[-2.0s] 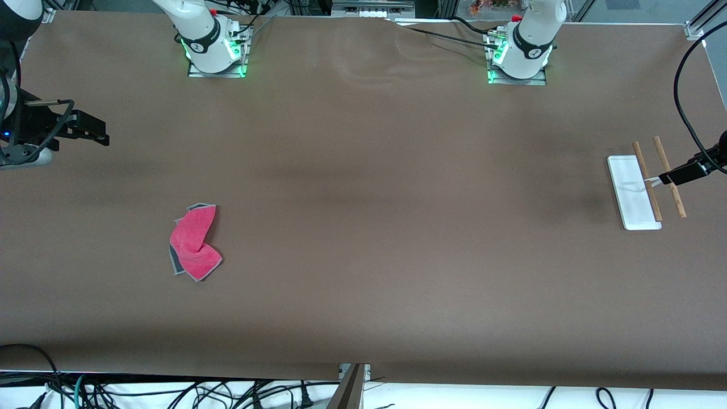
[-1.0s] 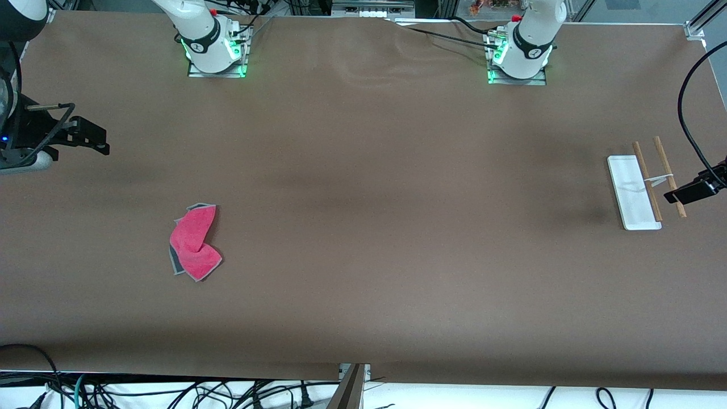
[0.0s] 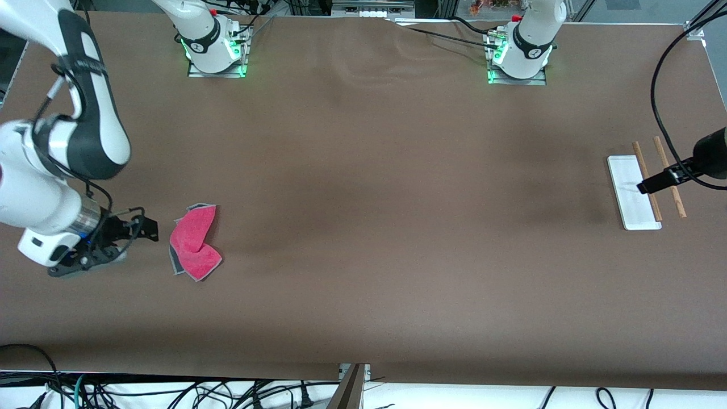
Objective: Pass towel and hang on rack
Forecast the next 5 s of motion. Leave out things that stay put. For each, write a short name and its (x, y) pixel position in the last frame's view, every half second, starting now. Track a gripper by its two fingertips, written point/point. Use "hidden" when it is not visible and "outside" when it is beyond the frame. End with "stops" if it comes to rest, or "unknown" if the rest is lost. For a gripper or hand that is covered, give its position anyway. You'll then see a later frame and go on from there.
pink and grey towel: (195, 242) (195, 242) (195, 242) (196, 242) (199, 244) (201, 245) (245, 241) (311, 233) (358, 222) (383, 205) (409, 189)
robot's left gripper: (640, 189)/(678, 172) (622, 183)/(661, 168) (607, 169)/(646, 154) (607, 168)/(646, 153) (607, 168)/(645, 154) (607, 169)/(646, 154) (607, 169)/(646, 154) (607, 167)/(647, 153) (612, 165)/(653, 158) (597, 171)/(622, 174) (536, 190)/(552, 209)
robot's right gripper: (116, 248)/(154, 238) (156, 281)/(188, 267) (169, 288)/(200, 272) (185, 286)/(207, 273) (196, 282)/(198, 281) (190, 289)/(190, 288) (216, 274)/(216, 273) (291, 243)/(292, 243) (367, 199)/(368, 199) (400, 180)/(400, 180) (428, 163)/(429, 163)

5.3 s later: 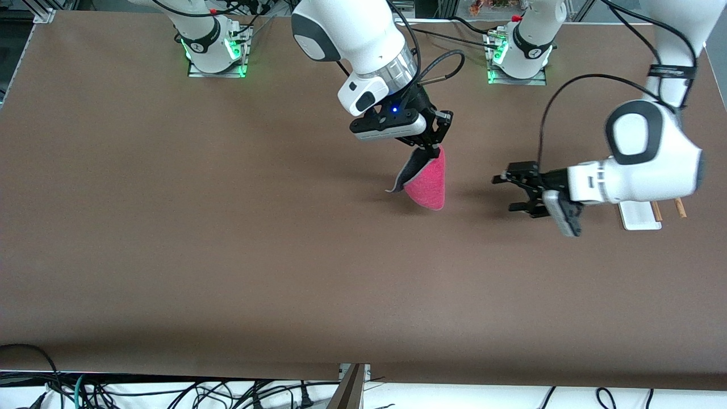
robot's left gripper: (497, 182)/(512, 207) (452, 167)/(464, 197) (449, 163)/(461, 194) (448, 163)/(459, 193) (440, 168)/(451, 197) (435, 172)/(446, 198) (435, 178)/(442, 195) (437, 174)/(448, 205) (437, 183)/(442, 199) (442, 194)/(442, 195) (443, 189)/(447, 202)

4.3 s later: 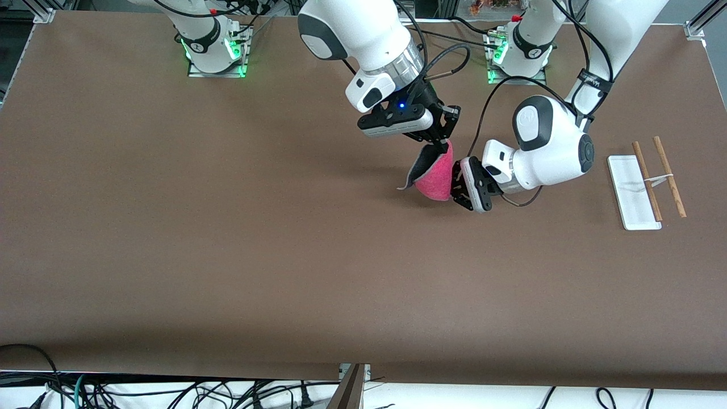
robot's left gripper: (439, 192)/(440, 193) (442, 192)/(444, 199) (449, 186)/(456, 215) (447, 183)/(451, 216) (439, 179)/(440, 209) (443, 189)/(443, 196) (448, 193)/(448, 194) (453, 190)/(454, 212) (447, 179)/(448, 212) (445, 181)/(445, 208) (443, 187)/(443, 189)

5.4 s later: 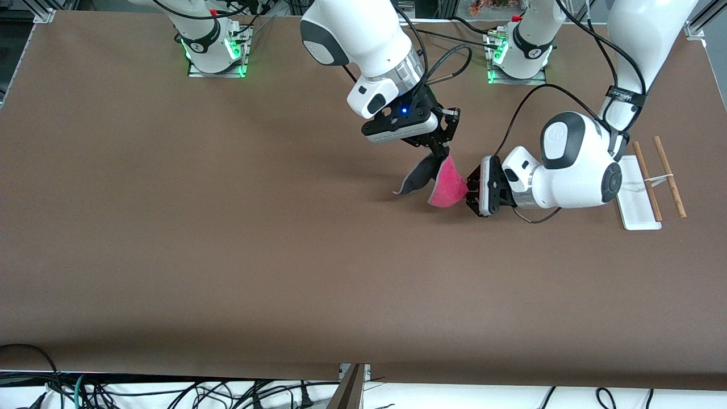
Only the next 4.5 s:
pink and grey towel: (437, 181) (499, 181) (560, 181) (608, 179) (636, 175) (658, 172) stops
robot's left gripper: (455, 192)/(455, 193) (493, 179)/(493, 180) (573, 166)/(573, 167) (643, 162)/(644, 163) (682, 158)/(682, 159) (692, 159)/(692, 160) (688, 164)/(688, 170) (725, 170)/outside outside outside
robot's right gripper: (440, 156)/(446, 155) (401, 177)/(438, 170) (291, 234)/(332, 227) (162, 248)/(207, 246) (63, 187)/(113, 186) (60, 161)/(111, 159) (67, 146)/(113, 145) stops

